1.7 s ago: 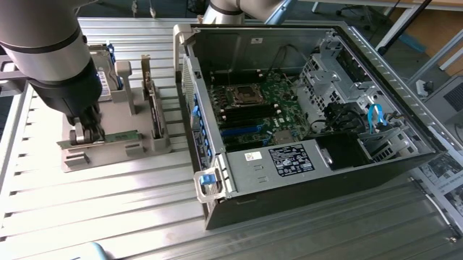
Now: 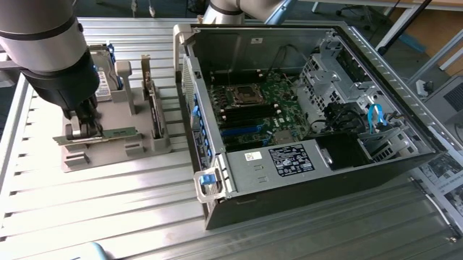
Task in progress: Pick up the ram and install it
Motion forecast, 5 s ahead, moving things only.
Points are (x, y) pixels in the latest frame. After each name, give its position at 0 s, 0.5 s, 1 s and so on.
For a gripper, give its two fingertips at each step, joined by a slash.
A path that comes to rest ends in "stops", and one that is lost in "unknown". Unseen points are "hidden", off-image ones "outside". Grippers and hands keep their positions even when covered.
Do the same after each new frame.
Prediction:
green RAM stick: (95, 136) (95, 135) (94, 134) (93, 133) (92, 131) (91, 130) (90, 128) (89, 126) (88, 124) stops
black robot gripper: (96, 136)/(96, 133) (96, 135)/(96, 132) (95, 133)/(95, 130) (94, 132)/(94, 129) (94, 131)/(94, 128) (93, 130)/(93, 126) (92, 128)/(92, 124) (91, 126)/(91, 122) (90, 124)/(90, 121) (89, 123)/(89, 119) (88, 121)/(88, 117)

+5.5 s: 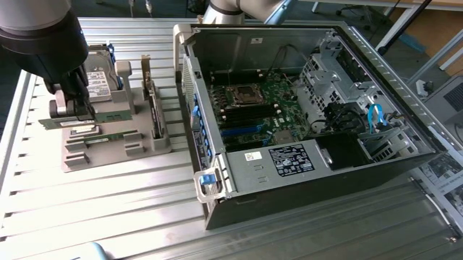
green RAM stick: (85, 120) (84, 118) (83, 117) (82, 115) (81, 112) (80, 111) (79, 109) (78, 107) (77, 105) (76, 103) (75, 101)
black robot gripper: (87, 119)/(87, 116) (86, 118)/(86, 114) (85, 116)/(85, 112) (83, 114)/(83, 110) (82, 112)/(82, 108) (82, 110)/(82, 107) (80, 109)/(80, 105) (80, 106)/(80, 103) (78, 104)/(78, 100) (77, 102)/(77, 99) (76, 100)/(76, 96)

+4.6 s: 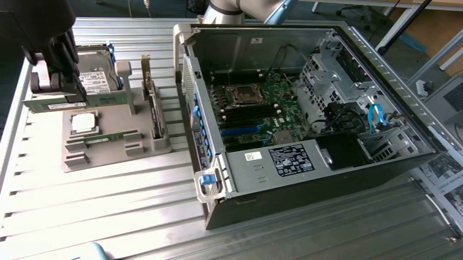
green RAM stick: (76, 103) (74, 100) (74, 99) (73, 97) (71, 95) (70, 93) (69, 90) (68, 89) (67, 87) (65, 86) (64, 84)
black robot gripper: (77, 102)/(77, 98) (76, 100)/(76, 96) (75, 98)/(75, 94) (74, 96)/(74, 92) (73, 94)/(73, 90) (72, 92)/(72, 88) (70, 90)/(70, 86) (69, 88)/(69, 84) (68, 86)/(68, 82) (67, 84)/(67, 81) (66, 82)/(66, 79)

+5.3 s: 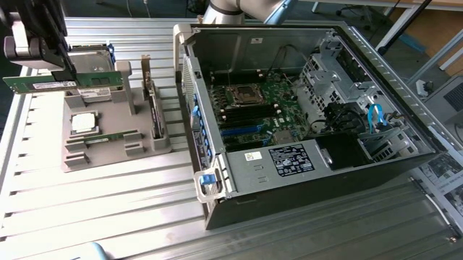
green RAM stick: (64, 82) (63, 81) (63, 81) (68, 80) (76, 80) (83, 79) (90, 79) (98, 78) (105, 78) (111, 78) (118, 77)
black robot gripper: (65, 81)/(65, 77) (64, 79)/(64, 76) (65, 79)/(65, 76) (70, 79)/(70, 75) (78, 78)/(78, 75) (84, 78)/(84, 74) (91, 77)/(91, 74) (99, 77)/(99, 73) (105, 77)/(105, 73) (112, 76)/(112, 73) (120, 76)/(120, 72)

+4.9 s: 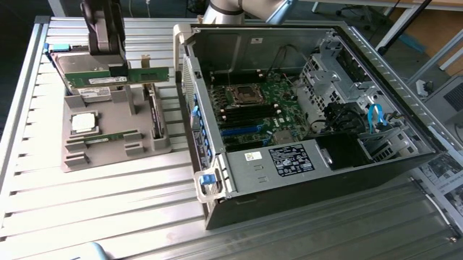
green RAM stick: (117, 77) (123, 77) (129, 77) (137, 76) (143, 76) (151, 75) (158, 75) (166, 75) (173, 74) (179, 74) (185, 74)
black robot gripper: (119, 76)/(119, 72) (124, 76)/(124, 72) (131, 76)/(131, 72) (139, 75)/(139, 71) (145, 74)/(145, 71) (153, 74)/(153, 70) (161, 74)/(161, 70) (168, 73)/(168, 70) (175, 73)/(175, 69) (182, 73)/(182, 69) (187, 72)/(187, 69)

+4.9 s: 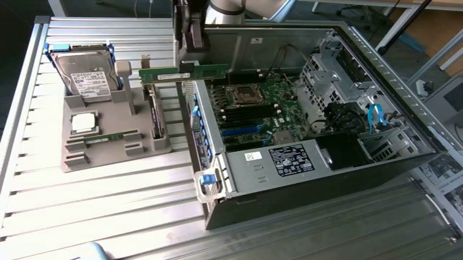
green RAM stick: (184, 74) (188, 74) (193, 74) (199, 73) (205, 73) (211, 73) (217, 72) (223, 72) (228, 72) (234, 71) (240, 71)
black robot gripper: (186, 72)/(186, 69) (191, 72)/(190, 69) (196, 72)/(196, 68) (202, 72)/(201, 68) (208, 71)/(207, 68) (214, 71)/(213, 67) (220, 71)/(219, 67) (226, 70)/(225, 67) (231, 70)/(230, 67) (237, 70)/(236, 66) (243, 70)/(242, 66)

